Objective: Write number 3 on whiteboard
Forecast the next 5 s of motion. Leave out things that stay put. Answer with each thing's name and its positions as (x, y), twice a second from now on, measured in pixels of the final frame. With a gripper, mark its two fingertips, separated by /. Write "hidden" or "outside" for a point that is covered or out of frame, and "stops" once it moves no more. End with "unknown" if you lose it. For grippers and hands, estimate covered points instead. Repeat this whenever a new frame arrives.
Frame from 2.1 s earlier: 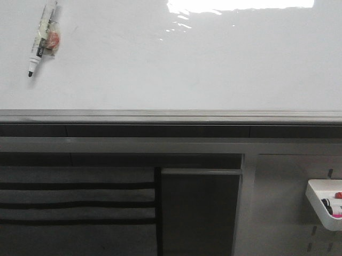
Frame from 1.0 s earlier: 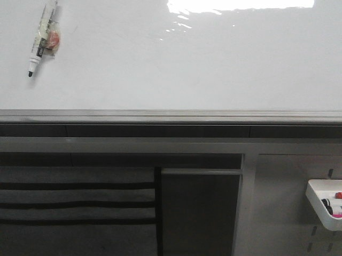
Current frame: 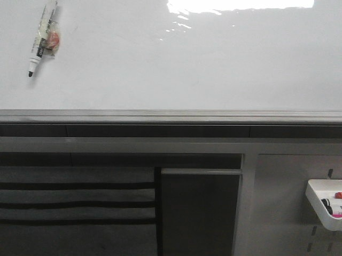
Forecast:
black whiteboard marker with taped red magnet: (43, 37) (43, 37) (43, 37) (43, 37) (43, 37) (43, 37) (43, 37) (42, 36) (19, 15) (33, 12) (45, 16)
left gripper: outside outside outside outside outside outside (48, 60)/(19, 56) (45, 63)/(28, 60) (8, 40)/(5, 34) (15, 53)/(6, 42) (27, 60)/(15, 47)

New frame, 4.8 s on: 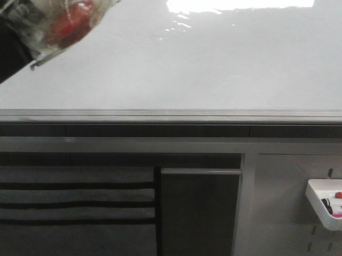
black whiteboard marker with taped red magnet: (45, 16) (45, 16) (45, 17) (73, 20) (165, 5) (227, 3) (246, 13) (218, 36) (190, 59) (186, 51) (152, 27)
left gripper: (27, 60)/(15, 47) (27, 60)/(15, 47) (26, 62)/(14, 48) (23, 58)/(31, 34) outside outside outside outside outside outside outside
right gripper: outside (83, 17)/(113, 24) (87, 8)/(107, 14) (110, 13)/(126, 17) outside outside (264, 9)/(277, 9) (229, 32)/(242, 32) (194, 56)/(207, 56) (195, 47)/(208, 46) (173, 24)/(184, 21)

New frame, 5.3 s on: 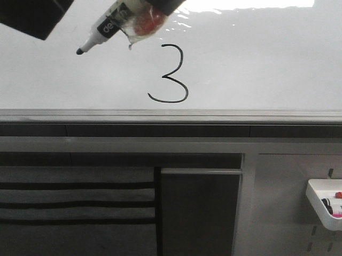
black whiteboard marker with taped red magnet: (133, 13) (131, 12) (134, 20) (97, 29) (60, 38) (53, 40) stops
left gripper: (45, 37)/(65, 10) (111, 51)/(110, 30) (108, 55)/(110, 32) (84, 59)/(77, 46) (59, 64)/(45, 60) (52, 57)/(34, 55) (42, 20)/(12, 21) outside outside outside outside
right gripper: (160, 10)/(170, 6) (160, 9)/(169, 5) (160, 18)/(171, 13) outside outside outside outside outside outside outside outside

